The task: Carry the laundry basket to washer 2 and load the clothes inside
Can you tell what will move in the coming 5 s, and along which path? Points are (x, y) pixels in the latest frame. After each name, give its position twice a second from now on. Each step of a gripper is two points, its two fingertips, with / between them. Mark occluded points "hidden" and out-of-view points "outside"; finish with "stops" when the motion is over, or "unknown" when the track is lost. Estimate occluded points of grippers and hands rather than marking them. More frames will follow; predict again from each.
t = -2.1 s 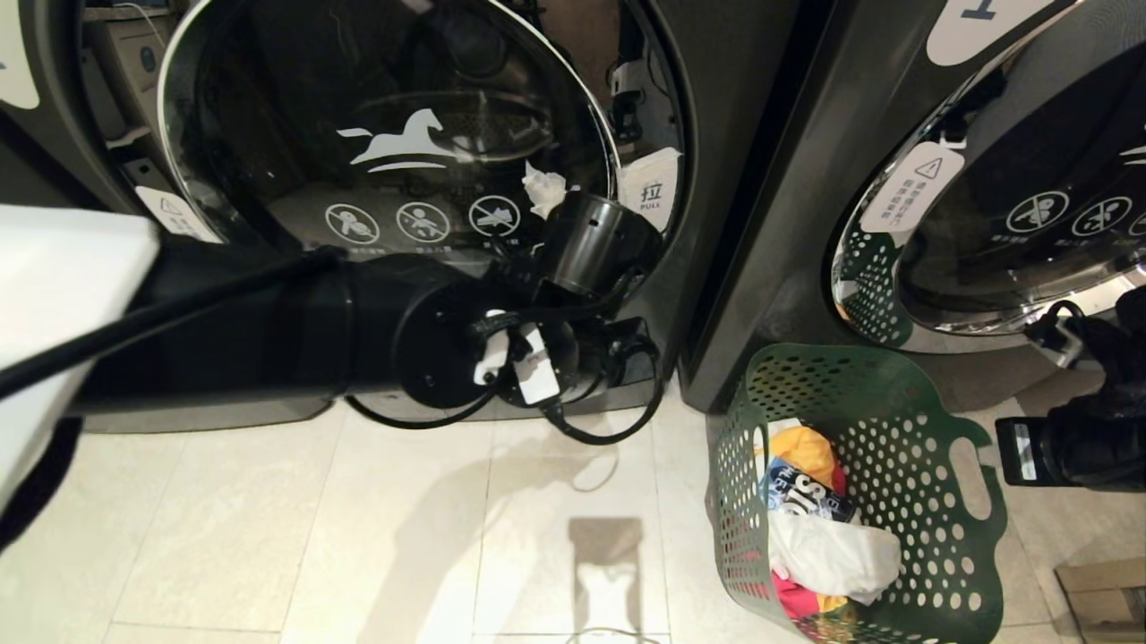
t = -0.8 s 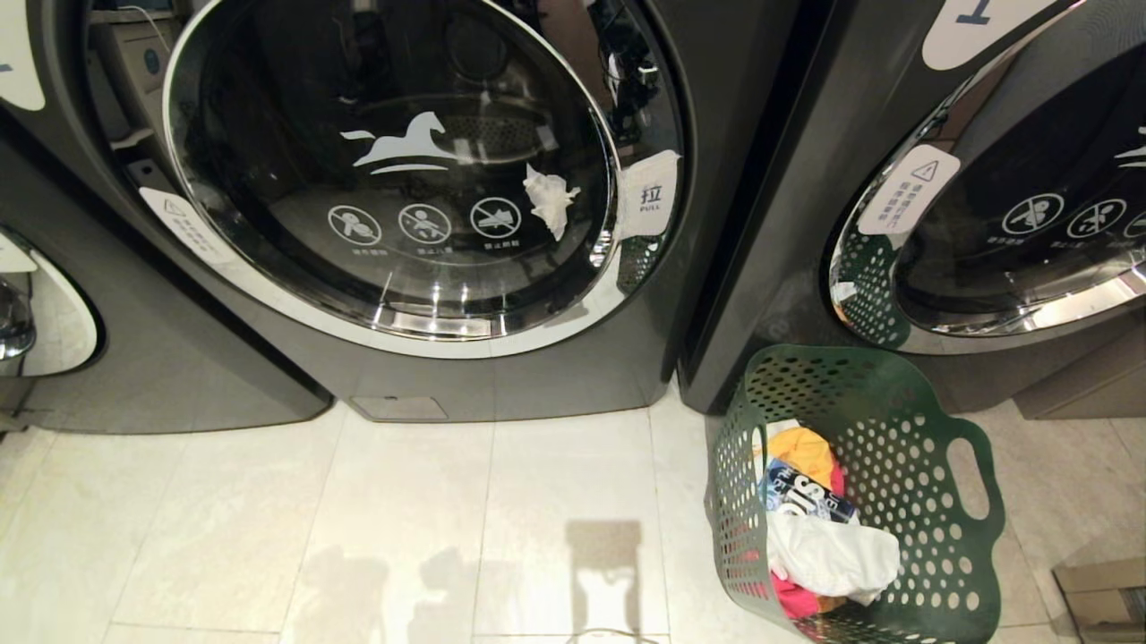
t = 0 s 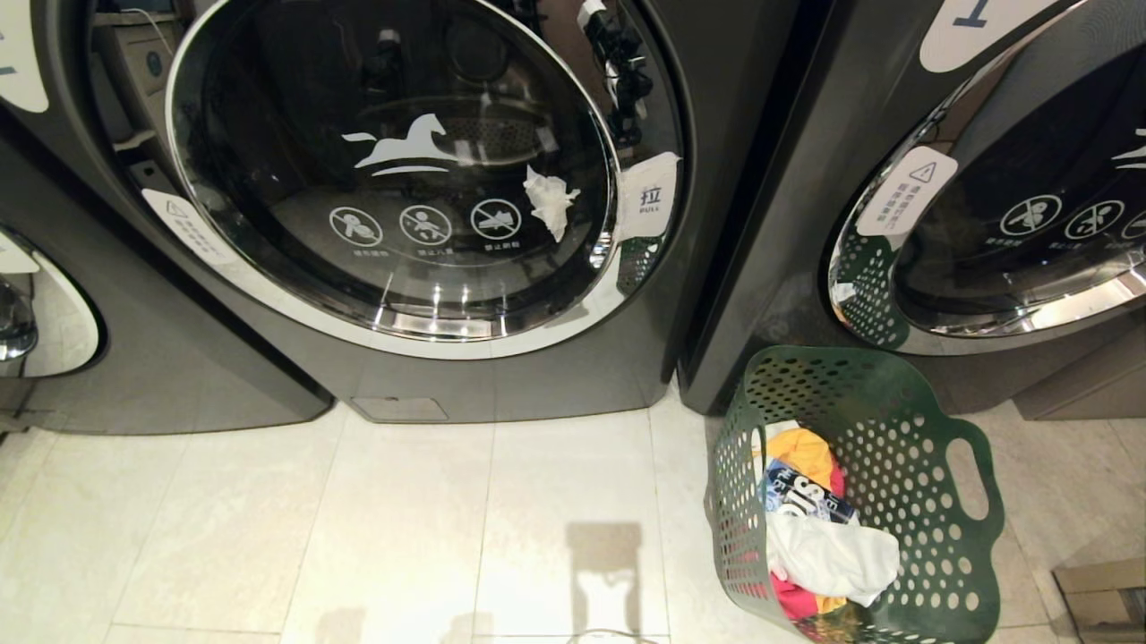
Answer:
round glass washer door with chrome rim: (401, 125) (401, 125) (401, 125) (402, 127) (412, 150) (434, 196) (454, 240) (466, 273) (462, 276) (436, 277) (375, 278)

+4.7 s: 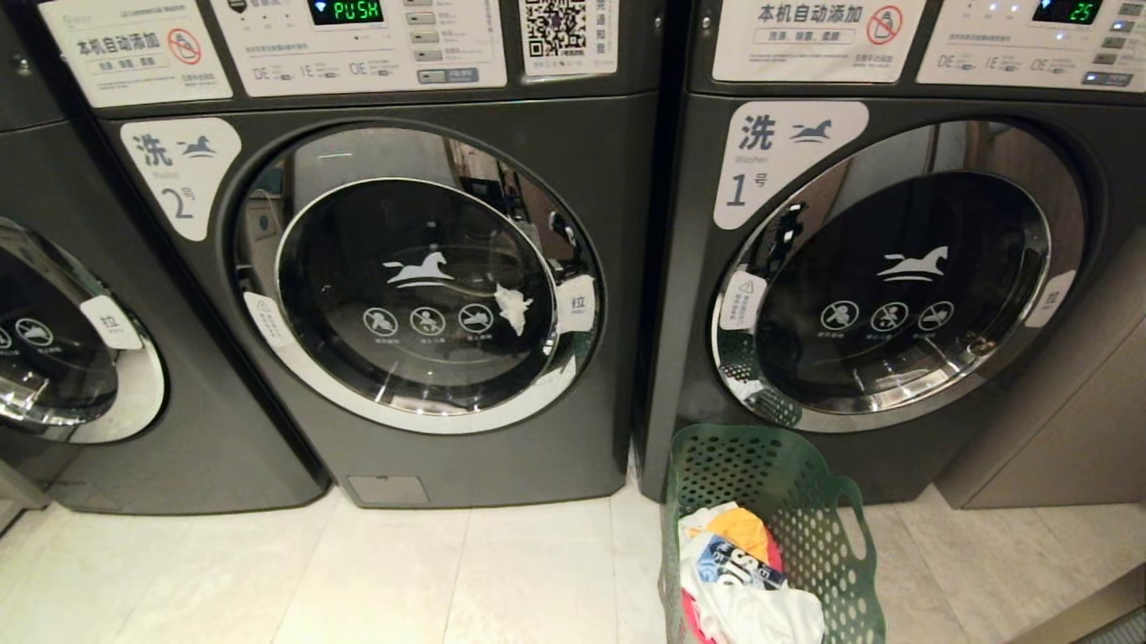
round glass washer door with chrome rim: (415, 277) (355, 278) (306, 280) (281, 281) (281, 281) (274, 283) (168, 314) stops

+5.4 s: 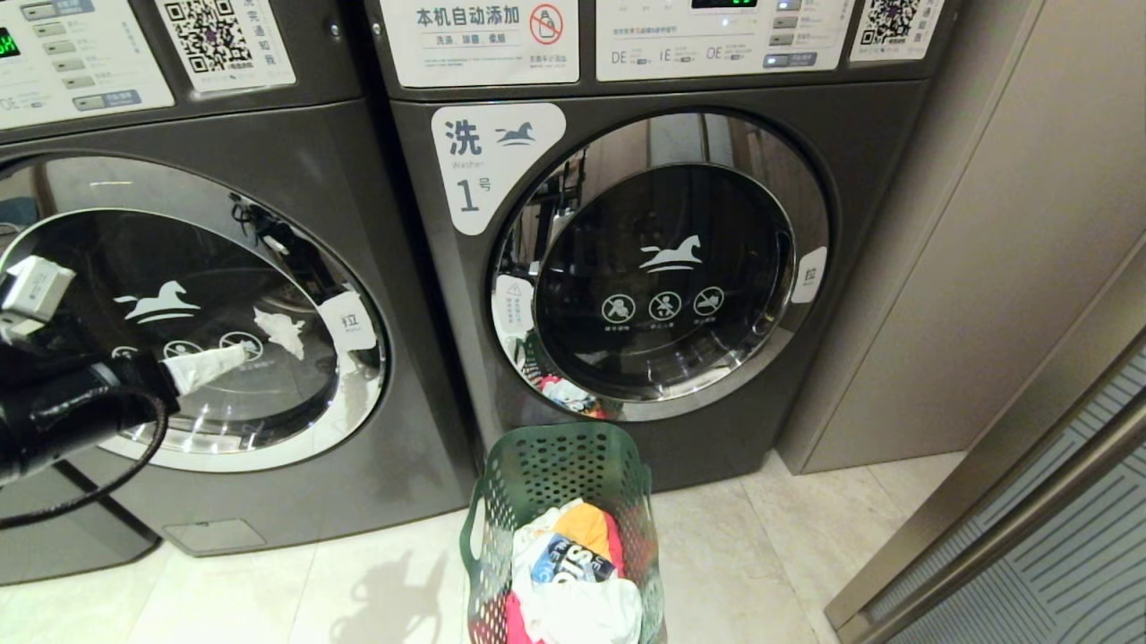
left gripper: (240, 347)/(247, 354) (249, 337)/(290, 350) (272, 334)/(319, 350) (298, 333)/(344, 351) (320, 332)/(364, 352) (330, 328)/(373, 350) stops

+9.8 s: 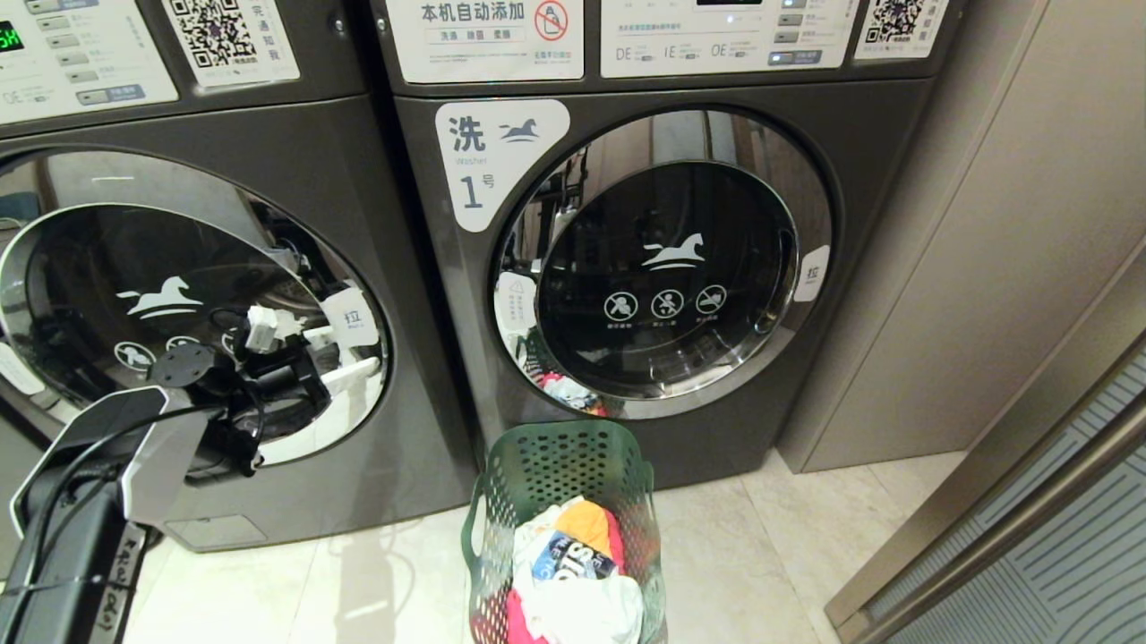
round glass washer door with chrome rim: (159, 313) (159, 313) (158, 313) (153, 315) (152, 317) (149, 320) (137, 333) (106, 376) (47, 458) (10, 495) (0, 504)
left gripper: (335, 333)/(380, 363) (333, 333)/(378, 363) (329, 334)/(374, 367) (325, 339)/(372, 374) (315, 340)/(352, 377) (285, 332)/(301, 371) (242, 317)/(258, 356) outside outside outside (68, 240)/(54, 256)

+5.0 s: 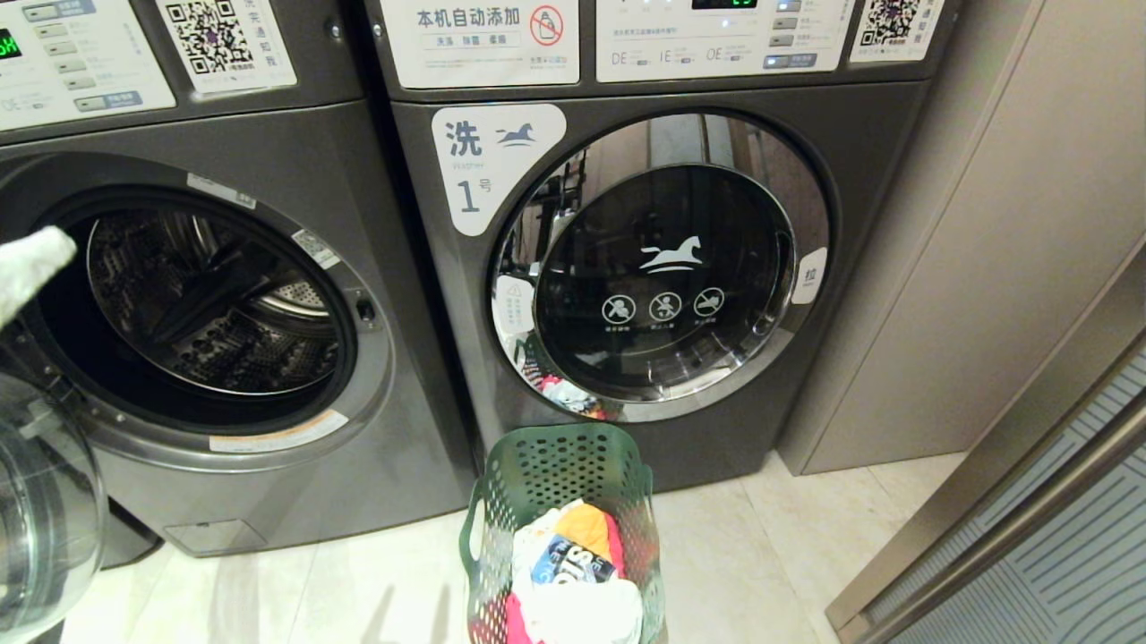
round glass washer door with chrome rim: (0, 504) (0, 503) (8, 497) (22, 486) (33, 477) (38, 475) (23, 487) (7, 499) stops
left gripper: (68, 240)/(54, 256) (71, 523)/(77, 544) (35, 580)/(43, 607) outside (3, 482)/(25, 532) (0, 474)/(14, 528) outside outside outside outside outside

